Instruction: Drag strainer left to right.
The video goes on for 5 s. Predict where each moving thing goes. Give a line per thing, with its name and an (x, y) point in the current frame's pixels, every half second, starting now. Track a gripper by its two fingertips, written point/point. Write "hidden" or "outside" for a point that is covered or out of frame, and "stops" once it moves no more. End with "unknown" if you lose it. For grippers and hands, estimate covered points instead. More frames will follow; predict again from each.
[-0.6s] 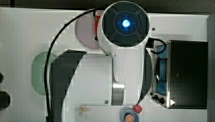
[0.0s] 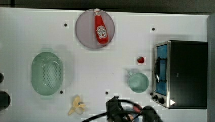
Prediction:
green oval strainer: (47, 73) (47, 73) (47, 73) (47, 73) (47, 73) (48, 73) (51, 73) (57, 73) (69, 73) (85, 73) (99, 73)
gripper: outside/(116, 104) (86, 86)/(71, 68) (49, 91)/(40, 75) (39, 88)/(36, 73) (49, 82)/(48, 68) (61, 78)/(61, 64) (62, 78)/(62, 64) (68, 78)/(69, 64) (80, 78)/(82, 64) (96, 80)/(98, 66) (109, 78)/(110, 64)

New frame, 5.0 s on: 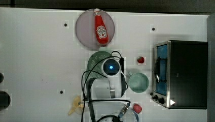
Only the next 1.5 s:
green oval strainer: (100, 73) (111, 73) (115, 73) (115, 73)
gripper: (110, 77)/(111, 64) (122, 79)/(123, 66) (125, 77)/(125, 64) (122, 83)/(119, 69)

